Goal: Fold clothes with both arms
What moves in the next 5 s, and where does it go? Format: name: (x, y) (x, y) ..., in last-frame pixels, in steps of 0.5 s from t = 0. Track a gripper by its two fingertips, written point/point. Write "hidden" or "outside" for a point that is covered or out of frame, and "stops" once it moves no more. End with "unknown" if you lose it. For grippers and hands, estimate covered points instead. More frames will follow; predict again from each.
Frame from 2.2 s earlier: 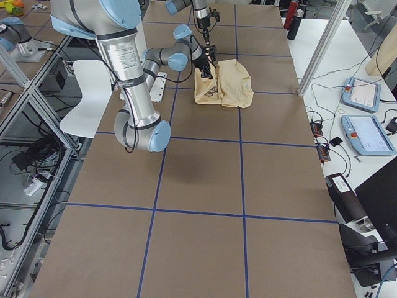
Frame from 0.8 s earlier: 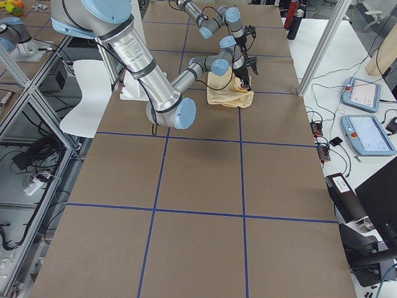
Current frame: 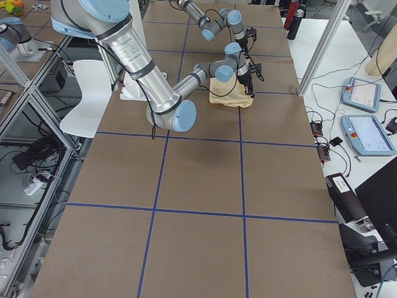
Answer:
pale yellow shirt: (231, 85) (231, 85) (231, 85) (231, 86) (231, 86) (231, 86) (234, 81) (237, 73) (242, 68) (247, 66) (249, 65)
robot's left gripper: (248, 58)/(248, 58) (249, 55)/(249, 58) (244, 45)/(241, 52) (227, 52)/(224, 57) (216, 62)/(213, 66) (214, 65)/(213, 66) (218, 61)/(218, 61) (236, 51)/(236, 51) (259, 49)/(259, 49) (267, 36)/(265, 39) (263, 26)/(257, 33)
robot's right gripper: (254, 97)/(254, 98) (254, 95)/(254, 99) (252, 87)/(253, 98) (248, 88)/(250, 99) (248, 87)/(249, 99) (248, 87)/(249, 99) (246, 87)/(247, 99) (244, 87)/(245, 98) (243, 86)/(244, 97) (243, 82)/(243, 93) (242, 68)/(240, 78)

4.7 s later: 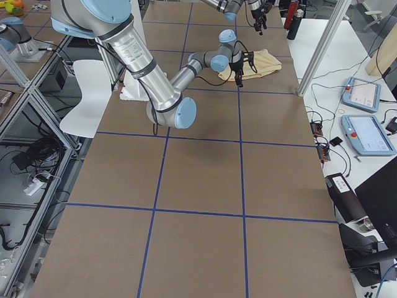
pale yellow shirt: (249, 65) (249, 65) (249, 65) (249, 65) (249, 65) (249, 66) (248, 68) (247, 71) (244, 74) (236, 80) (228, 86)
robot's right gripper: (242, 75)/(241, 86) (241, 67)/(239, 76) (241, 70)/(240, 77) (241, 73)/(240, 79) (239, 75)/(238, 80) (238, 76)/(238, 80) (238, 77)/(238, 77) (239, 77)/(239, 77) (231, 90)/(231, 90) (212, 96)/(212, 96) (204, 96)/(204, 97)

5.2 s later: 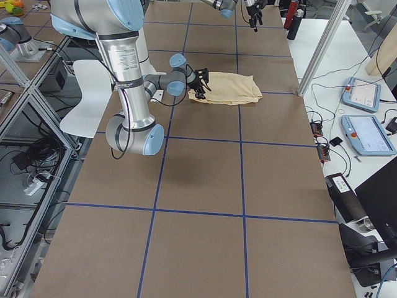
robot's right gripper: (205, 94)/(205, 99) (210, 84)/(210, 93) (209, 91)/(210, 98) (208, 93)/(209, 99) (209, 92)/(210, 98) (208, 94)/(209, 99) (206, 97)/(208, 102) (203, 104)/(205, 109) (204, 99)/(206, 105) (208, 93)/(210, 100) (209, 95)/(212, 101)

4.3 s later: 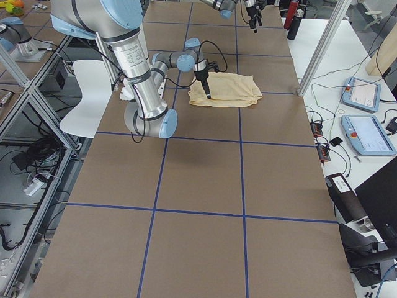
robot's left gripper: (261, 27)/(256, 33) (261, 27)/(256, 33) (261, 27)/(256, 33) (260, 27)/(256, 34) (260, 27)/(256, 34) (260, 28)/(256, 34) (243, 39)/(240, 43) (222, 55)/(220, 58) (208, 66)/(207, 71) (204, 69)/(203, 75) (202, 71)/(200, 76)
robot's right gripper: (207, 92)/(209, 99) (209, 94)/(211, 101) (211, 97)/(214, 103) (216, 100)/(219, 106) (216, 109)/(220, 114) (215, 99)/(218, 106) (214, 89)/(216, 100) (212, 89)/(212, 100) stops

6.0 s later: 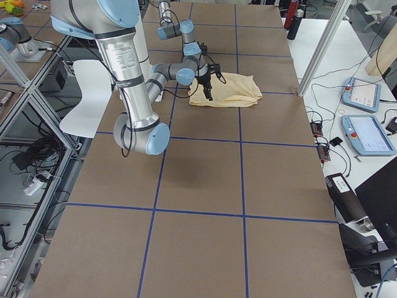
pale yellow shirt: (225, 89) (225, 89) (225, 89) (225, 89) (225, 89) (225, 89) (225, 89) (222, 88) (215, 87) (208, 85) (209, 85)
robot's left gripper: (197, 74)/(196, 78) (197, 76)/(197, 77) (197, 76)/(197, 76) (197, 76)/(197, 76) (197, 76)/(197, 76) (196, 76)/(196, 76) (196, 76)/(196, 76) (196, 76)/(196, 76) (195, 74)/(195, 74) (182, 66)/(182, 67) (175, 63)/(175, 63)
robot's right gripper: (211, 89)/(211, 100) (210, 88)/(210, 99) (203, 86)/(201, 97) (197, 88)/(193, 98) (200, 88)/(196, 97) (202, 91)/(199, 100) (202, 94)/(200, 100) (202, 96)/(201, 96) (202, 94)/(202, 94) (188, 88)/(188, 89) (181, 85)/(181, 85)

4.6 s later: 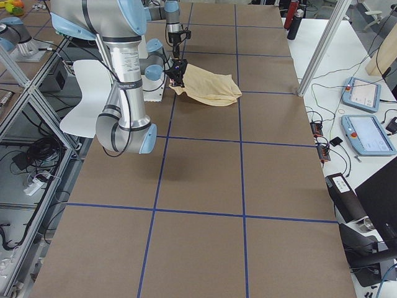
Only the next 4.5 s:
pale yellow shirt: (207, 85) (210, 86) (213, 86) (216, 86) (219, 86) (224, 87) stops
robot's left gripper: (179, 65)/(179, 65) (177, 63)/(177, 63) (193, 63)/(192, 63) (209, 59)/(209, 59) (222, 62)/(222, 62) (227, 63)/(227, 64) (231, 54)/(229, 60) (232, 48)/(229, 55) stops
robot's right gripper: (185, 87)/(184, 88) (184, 85)/(184, 85) (200, 82)/(200, 82) (212, 79)/(212, 80) (225, 80)/(225, 81) (233, 83)/(233, 83) (242, 79)/(242, 87) (233, 72)/(233, 81) (222, 77)/(222, 78) (219, 80)/(219, 80)

